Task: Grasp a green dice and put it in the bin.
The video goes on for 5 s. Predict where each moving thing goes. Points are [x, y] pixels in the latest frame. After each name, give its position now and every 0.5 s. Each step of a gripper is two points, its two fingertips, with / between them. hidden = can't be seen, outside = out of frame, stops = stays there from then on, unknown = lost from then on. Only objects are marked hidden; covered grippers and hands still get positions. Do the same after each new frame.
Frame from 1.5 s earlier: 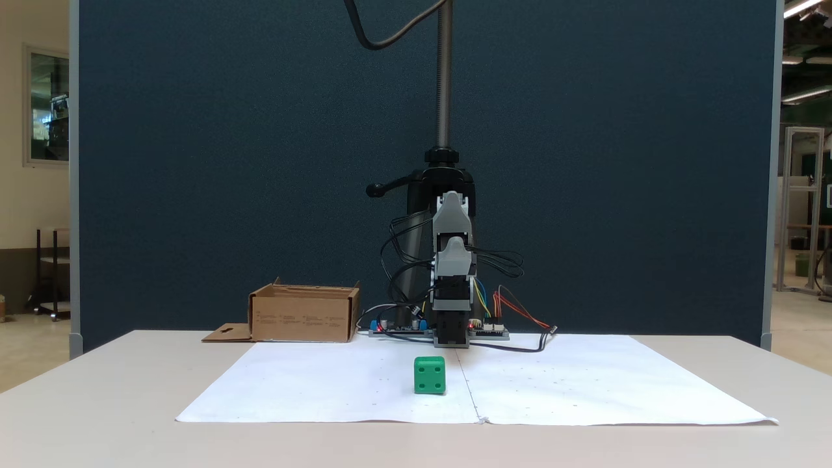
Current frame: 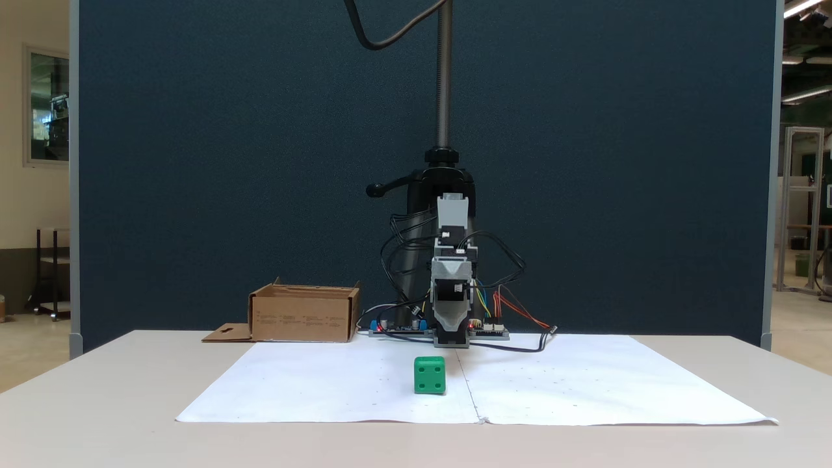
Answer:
gripper: [459, 236]/[459, 279] [478, 203]/[475, 244] [475, 231]/[469, 257] [469, 232]/[464, 254] [455, 260]/[449, 275] [440, 256]/[437, 274] [432, 283]/[431, 296] [429, 307]/[429, 314] [429, 313]/[429, 319] [428, 318]/[428, 325] [429, 343]/[429, 345]

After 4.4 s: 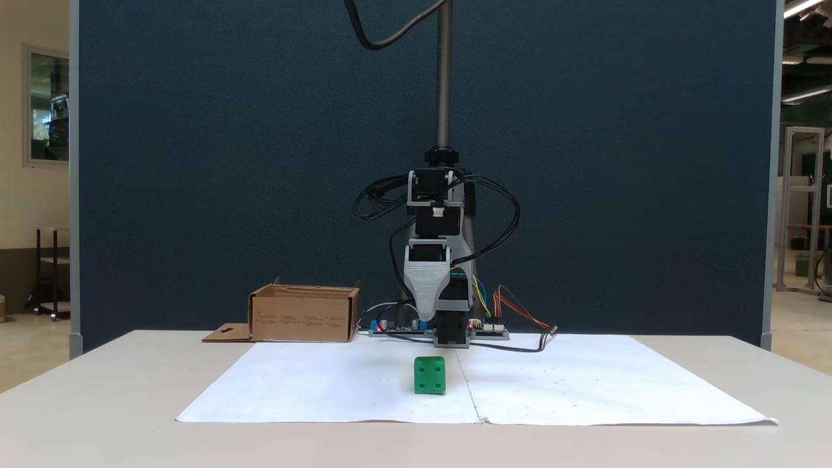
gripper: [428, 315]/[428, 322] [429, 343]/[429, 344] [430, 346]/[430, 348] [430, 355]/[429, 358] [430, 377]/[429, 377] [430, 390]/[429, 391] [430, 398]/[430, 397] stops

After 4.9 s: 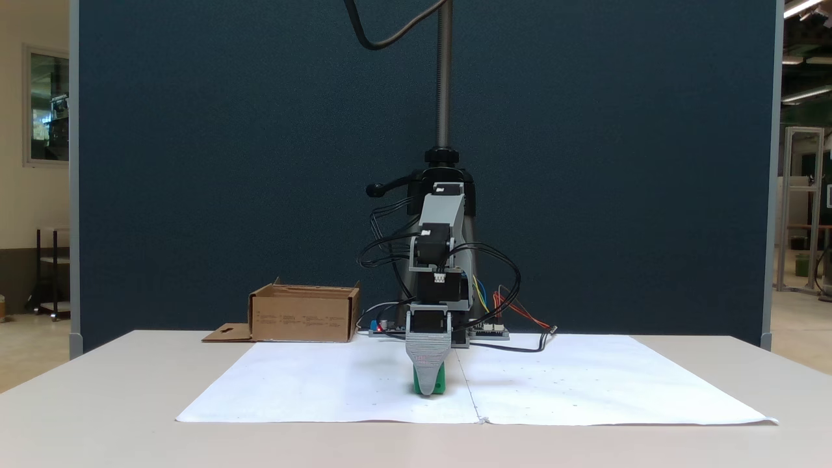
green dice: [429, 376] [428, 377] [428, 330] [396, 258] [338, 220] [307, 223] [299, 243] hidden hidden hidden hidden
gripper: [431, 401]/[430, 403] [425, 399]/[425, 403] [420, 364]/[420, 373] [388, 231]/[392, 245] [281, 195]/[293, 210] [253, 204]/[268, 217] [255, 240]/[270, 249] [256, 250]/[270, 259] [245, 252]/[273, 266] [229, 215]/[258, 237] [306, 131]/[329, 169]

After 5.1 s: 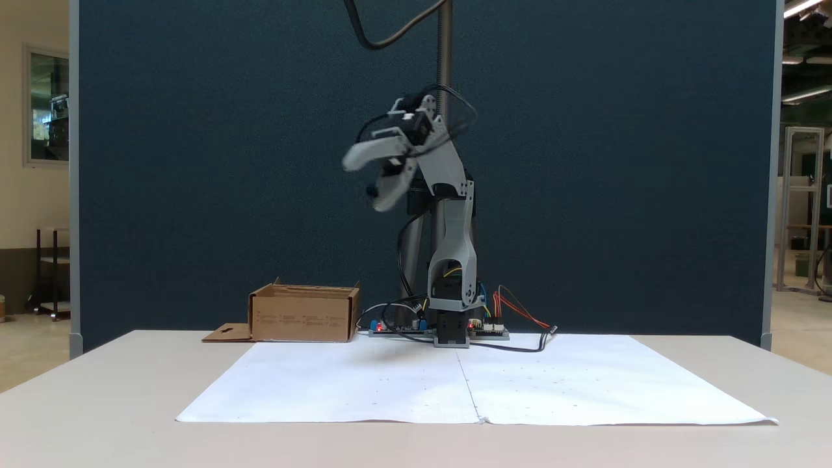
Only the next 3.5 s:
gripper: [340, 135]/[360, 174] [460, 157]/[462, 198] [471, 192]/[473, 235] [464, 230]/[467, 272] [463, 276]/[464, 315] [461, 224]/[463, 265] [454, 183]/[455, 215] [460, 178]/[463, 208]

